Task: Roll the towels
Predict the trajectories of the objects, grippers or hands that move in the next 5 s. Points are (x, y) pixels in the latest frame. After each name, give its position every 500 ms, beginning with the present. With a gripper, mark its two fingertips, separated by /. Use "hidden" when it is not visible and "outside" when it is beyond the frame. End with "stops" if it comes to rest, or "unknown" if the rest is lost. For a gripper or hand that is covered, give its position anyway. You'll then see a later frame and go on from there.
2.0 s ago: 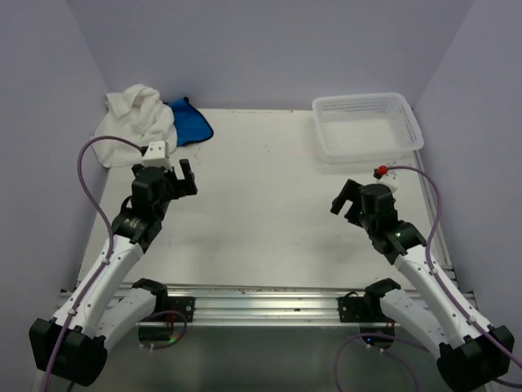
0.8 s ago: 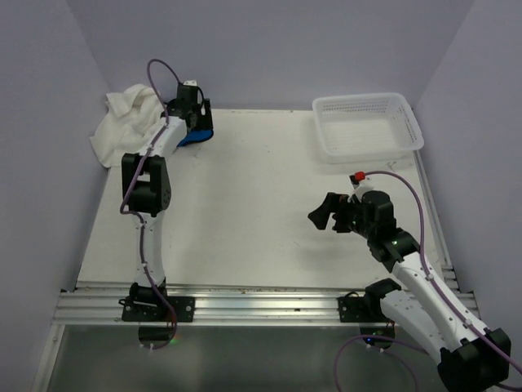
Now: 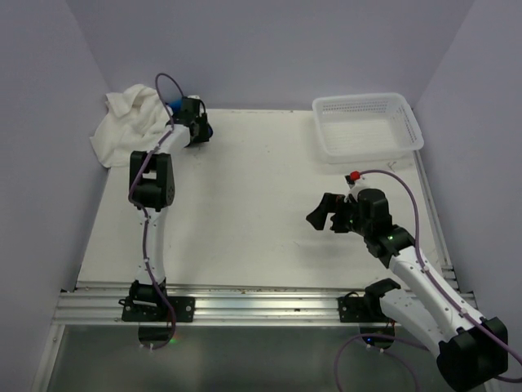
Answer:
blue and dark grey towel: (188, 123) (190, 119) (203, 140) (224, 196) (240, 238) (244, 238) (244, 237) (245, 234) (246, 232) (247, 231) (254, 233)
robot's left gripper: (189, 141)/(203, 140) (194, 134)/(194, 134) (206, 99)/(206, 99) (234, 190)/(234, 190) (257, 225)/(263, 227) (251, 213)/(273, 225) (259, 243)/(269, 250) (253, 254)/(262, 261) (260, 254)/(261, 255) (261, 248)/(261, 248) (254, 233)/(254, 233)
robot's right gripper: (307, 217)/(330, 217) (311, 217)/(334, 217) (318, 217)/(341, 216) (319, 216)/(342, 216) (318, 214)/(342, 217) (319, 214)/(341, 218) (315, 217)/(335, 221) (315, 221)/(336, 225) (315, 221)/(337, 226) (315, 221)/(337, 225) (314, 220)/(330, 224)

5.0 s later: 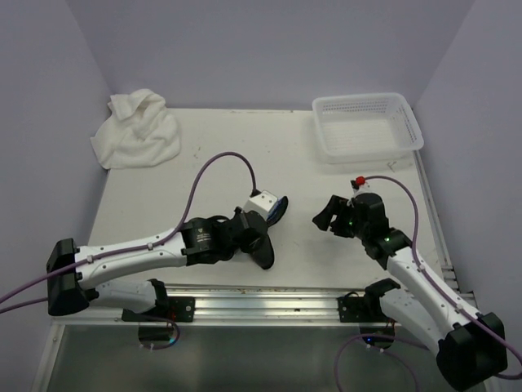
blue and dark grey towel: (254, 233) (255, 238) (255, 238) (255, 238) (256, 231) (258, 222) (267, 207) (276, 220) (277, 223) (274, 225) (275, 234)
robot's left gripper: (253, 232)/(253, 232) (244, 226)/(244, 226) (237, 221)/(237, 221) (238, 220)/(238, 220) (236, 219)/(236, 219) (233, 207)/(233, 207) (237, 191)/(237, 191) (227, 200)/(227, 200) (239, 199)/(239, 199) (237, 192)/(237, 192) (232, 215)/(232, 215)
robot's right gripper: (313, 219)/(329, 223) (298, 207)/(311, 210) (285, 213)/(296, 214) (280, 208)/(289, 209) (279, 208)/(283, 208) (287, 202)/(287, 202) (307, 168)/(307, 168) (329, 190)/(329, 190) (324, 195)/(324, 195) (317, 183)/(317, 183) (320, 199)/(320, 199)

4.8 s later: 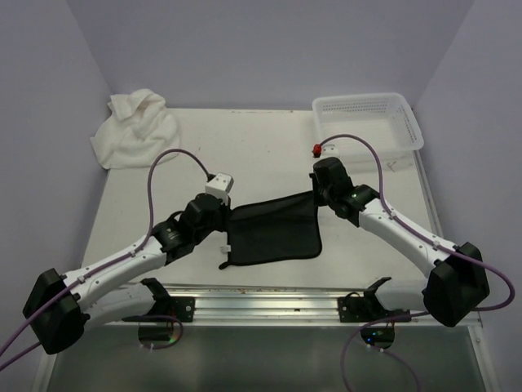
blue and dark grey towel: (275, 231) (274, 238) stops
robot's left gripper: (231, 211)/(231, 211) (232, 222)/(232, 222) (231, 228)/(231, 228) (233, 236)/(233, 236) (232, 241)/(232, 241) (228, 245)/(238, 248) (227, 245)/(232, 246) (228, 251)/(230, 251) stops
robot's right gripper: (318, 192)/(318, 192) (321, 208)/(321, 208) (320, 216)/(320, 216) (321, 226)/(323, 226) (315, 232)/(328, 231) (314, 236)/(325, 236) (312, 236)/(324, 236) (307, 220)/(316, 221) (309, 221)/(317, 221) (312, 218)/(313, 218) (310, 209)/(310, 209)

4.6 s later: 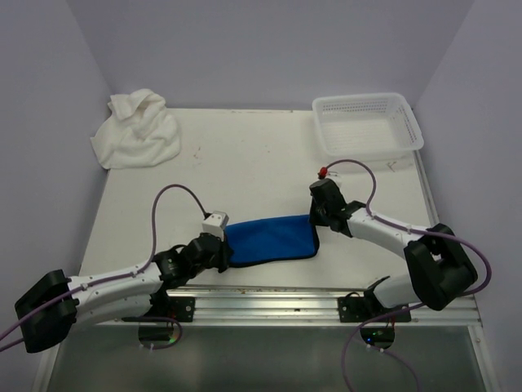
robot's left gripper: (231, 250)/(233, 251) (233, 251)/(234, 252) (234, 252)/(234, 252) (234, 238)/(245, 242) (231, 237)/(250, 242) (230, 229)/(241, 231) (230, 230)/(236, 230) (228, 230)/(234, 231) (230, 220)/(238, 221) (238, 224)/(245, 225) (253, 238)/(257, 239)
robot's right gripper: (312, 216)/(312, 216) (309, 206)/(309, 206) (307, 203)/(307, 203) (299, 196)/(312, 196) (309, 214)/(324, 215) (310, 227)/(322, 228) (310, 231)/(320, 232) (313, 231)/(315, 231) (312, 231)/(312, 231) (306, 240)/(306, 240) (300, 242)/(300, 242)

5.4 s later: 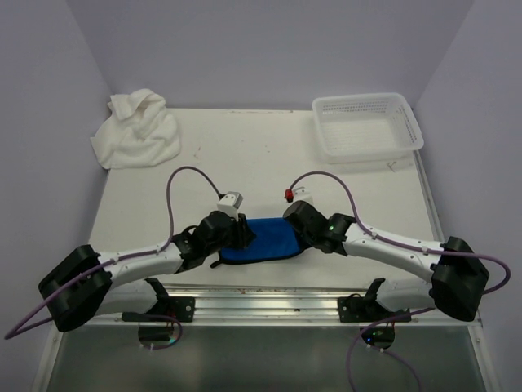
robot's left gripper: (248, 233)/(255, 235) (230, 235)/(236, 235) (225, 243)/(229, 243) (232, 242)/(233, 242) (233, 243)/(235, 243) (234, 243)/(235, 243) (233, 244)/(234, 244) (232, 245)/(233, 245) (229, 246)/(231, 246) (226, 232)/(236, 232) (228, 222)/(237, 222)
robot's right gripper: (301, 236)/(301, 236) (303, 226)/(303, 226) (314, 224)/(314, 224) (290, 226)/(290, 226) (263, 235)/(263, 235) (250, 243)/(250, 243) (245, 248)/(245, 248) (240, 254)/(245, 251) (239, 249)/(250, 241) (270, 231)/(277, 229) (280, 224)/(286, 223)

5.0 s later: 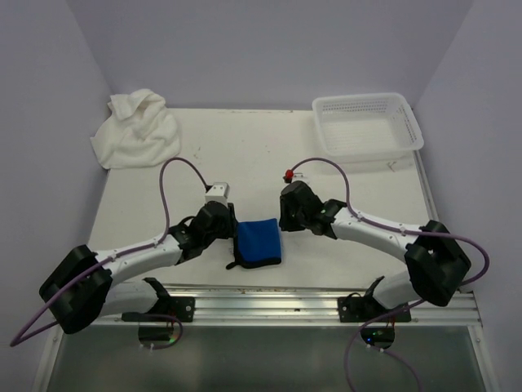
robot's left gripper: (228, 222)/(237, 223) (229, 223)/(237, 224) (226, 227)/(234, 228) (227, 227)/(235, 228) (227, 227)/(234, 228) (227, 227)/(234, 228) (227, 227)/(237, 228) (236, 214)/(250, 215) (259, 208)/(278, 207) (267, 216)/(285, 213) (272, 211)/(291, 209)
robot's right gripper: (280, 224)/(285, 223) (276, 226)/(281, 226) (276, 225)/(281, 225) (278, 238)/(288, 239) (273, 251)/(283, 253) (268, 257)/(275, 259) (277, 256)/(279, 256) (283, 248)/(285, 247) stops

